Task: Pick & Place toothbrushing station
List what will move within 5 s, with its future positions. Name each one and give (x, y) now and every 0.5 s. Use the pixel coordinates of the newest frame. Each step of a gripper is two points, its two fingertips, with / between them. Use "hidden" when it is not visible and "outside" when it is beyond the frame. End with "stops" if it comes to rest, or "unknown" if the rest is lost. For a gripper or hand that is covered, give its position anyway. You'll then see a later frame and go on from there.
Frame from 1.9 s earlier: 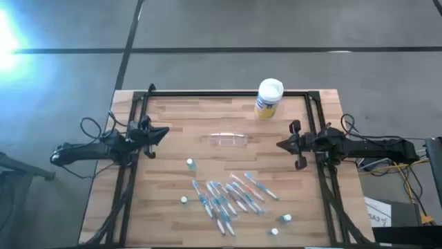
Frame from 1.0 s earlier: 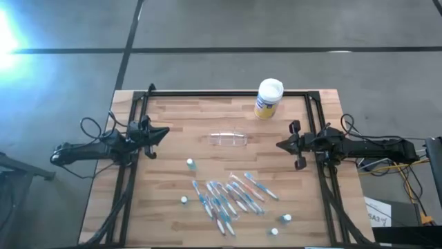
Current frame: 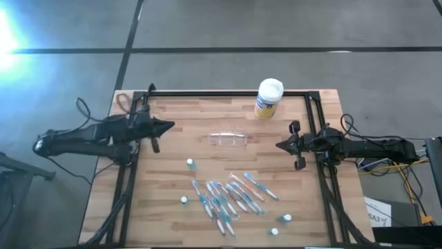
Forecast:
robot's left gripper: (178, 124)/(178, 125) (182, 130)/(184, 134) (187, 142)/(190, 151) (190, 150)/(192, 159) (190, 155)/(192, 164) (191, 158)/(193, 167) (191, 159)/(193, 168) (192, 156)/(194, 165) (193, 158)/(194, 164) stops

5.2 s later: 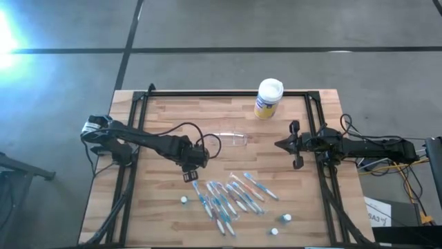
robot's left gripper: (193, 160)/(194, 165) (191, 160)/(193, 165) (190, 160)/(192, 166) (190, 161)/(191, 165) (196, 159)/(197, 164) (216, 137)/(216, 142) (226, 123)/(224, 128) (227, 126)/(225, 130) (225, 128)/(224, 132) (226, 125)/(224, 132) (225, 120)/(223, 127)

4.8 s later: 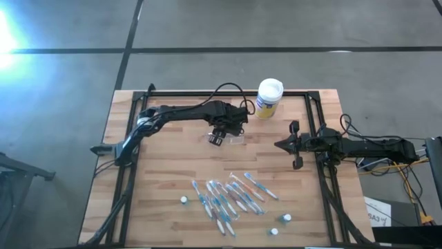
robot's left gripper: (226, 123)/(223, 129) (220, 117)/(218, 125) (186, 134)/(188, 142) (172, 161)/(173, 169) (174, 181)/(177, 186) (177, 202)/(180, 204) (180, 192)/(181, 193) (185, 199)/(192, 202) (179, 204)/(189, 209) (182, 200)/(191, 204) (182, 201)/(191, 205)

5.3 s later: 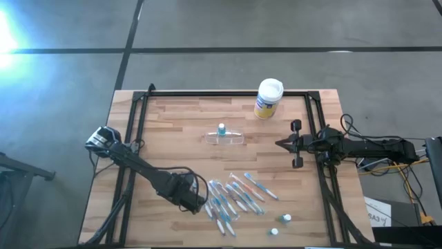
robot's left gripper: (182, 200)/(191, 205) (184, 201)/(188, 203) (184, 200)/(188, 203) (188, 174)/(190, 178) (210, 133)/(210, 138) (216, 117)/(215, 122) (222, 122)/(220, 126) (223, 120)/(221, 124) (220, 122)/(219, 127) (222, 128)/(220, 132) (223, 131)/(221, 135)

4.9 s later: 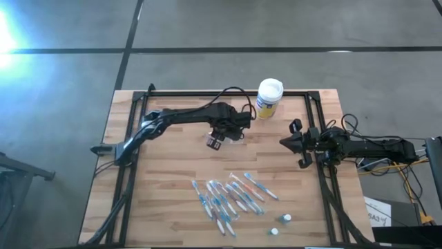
robot's left gripper: (223, 130)/(221, 134) (223, 131)/(221, 135) (224, 129)/(222, 133) (224, 128)/(222, 133) (224, 128)/(222, 133) (224, 127)/(222, 133) (223, 123)/(220, 131) (221, 115)/(218, 124) (208, 115)/(208, 116) (195, 118)/(195, 118) (200, 123)/(201, 123)
robot's right gripper: (280, 142)/(280, 142) (280, 142)/(280, 142) (280, 142)/(280, 141) (281, 141)/(281, 141) (281, 141)/(281, 141) (282, 141)/(282, 141) (282, 141)/(282, 140) (282, 140)/(282, 140) (281, 143)/(281, 142) (275, 144)/(275, 144) (266, 143)/(266, 143)

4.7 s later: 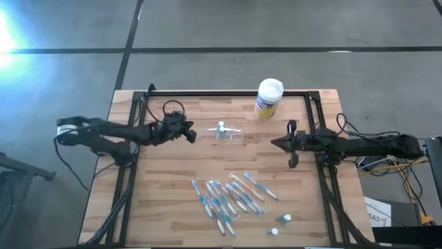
robot's left gripper: (195, 121)/(195, 121) (201, 123)/(201, 123) (201, 123)/(201, 123) (202, 124)/(202, 124) (204, 128)/(204, 128) (203, 127)/(203, 127) (201, 140)/(201, 140) (190, 150)/(190, 150) (184, 159)/(184, 160) stops
robot's right gripper: (270, 142)/(270, 142) (263, 145)/(263, 145) (248, 145)/(248, 145) (239, 142)/(239, 142) (242, 134)/(243, 134) (241, 137)/(241, 137) (256, 146)/(256, 146) (265, 154)/(265, 154) (280, 164)/(280, 164) (297, 198)/(298, 196) (294, 213)/(301, 202)

